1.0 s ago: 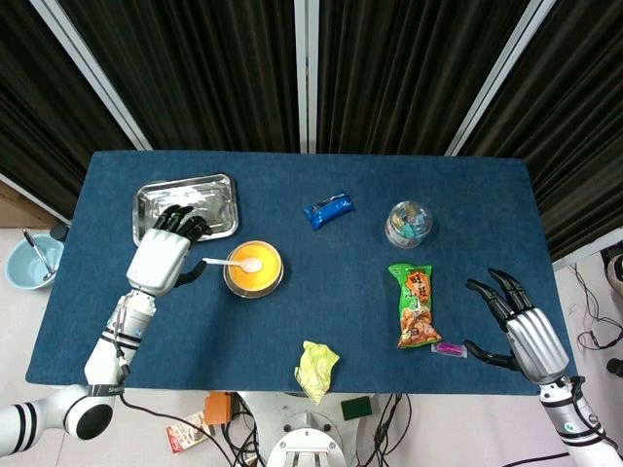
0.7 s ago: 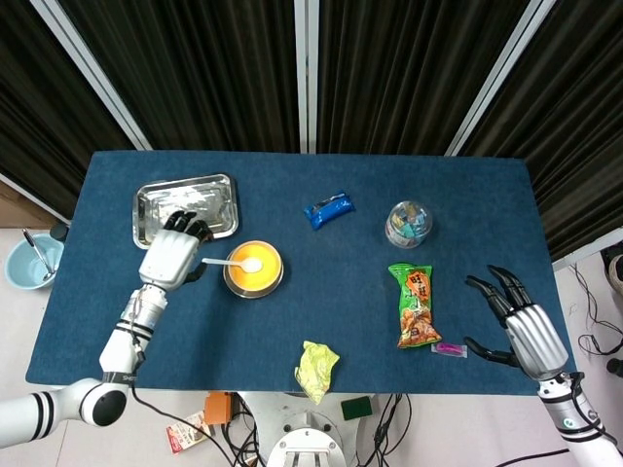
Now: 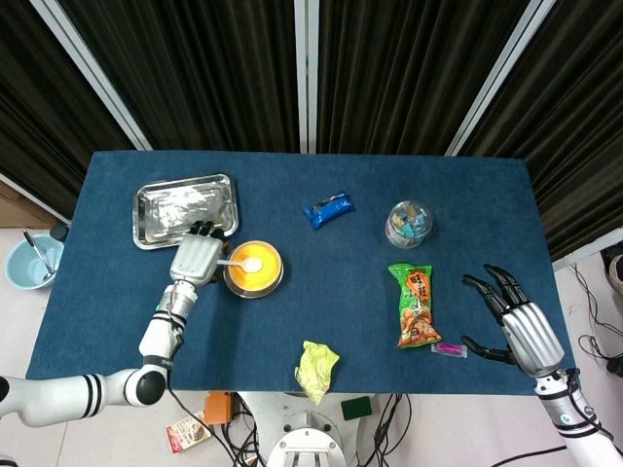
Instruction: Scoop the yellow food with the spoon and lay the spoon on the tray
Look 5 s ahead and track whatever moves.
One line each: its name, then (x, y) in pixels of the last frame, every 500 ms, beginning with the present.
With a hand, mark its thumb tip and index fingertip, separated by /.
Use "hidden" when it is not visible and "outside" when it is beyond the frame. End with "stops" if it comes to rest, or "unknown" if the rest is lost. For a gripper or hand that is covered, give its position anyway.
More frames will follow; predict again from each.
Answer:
white plastic spoon: (237, 264) (237, 264) (236, 265) (233, 263) (234, 259) (233, 255) (234, 256) (239, 259) (228, 258) (221, 256) (229, 257)
left robot hand: (220, 263)/(225, 242) (220, 263)/(224, 245) (219, 263)/(223, 245) (216, 260)/(218, 239) (221, 253)/(218, 218) (221, 248)/(219, 212) (221, 248)/(225, 214) (227, 251)/(231, 219) (217, 252)/(207, 217) (209, 251)/(190, 214) (216, 249)/(209, 212)

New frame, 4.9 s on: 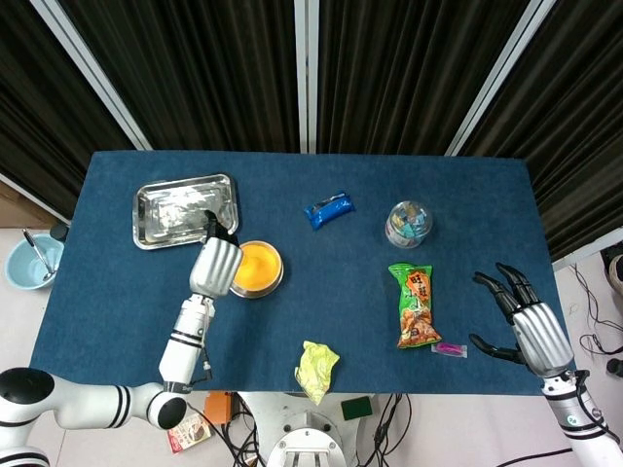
white plastic spoon: (228, 257) (233, 258) (231, 258) (222, 256) (221, 251) (235, 254) (238, 253) (227, 241) (199, 219) (176, 211) (174, 217)
left robot hand: (215, 249)/(206, 211) (221, 250)/(221, 217) (219, 252)/(215, 221) (210, 253)/(195, 218) (208, 245)/(194, 207) (223, 247)/(225, 212) (225, 247)/(229, 213) (213, 236)/(219, 208) (181, 218)/(183, 198) (163, 213)/(157, 194) (164, 212)/(158, 184)
right robot hand: (469, 336)/(473, 276) (469, 335)/(472, 276) (468, 334)/(471, 275) (467, 334)/(471, 274) (471, 335)/(476, 275) (474, 336)/(479, 275) (475, 336)/(480, 275) (475, 335)/(480, 275) (475, 332)/(480, 273) (473, 331)/(478, 270) (480, 327)/(485, 266)

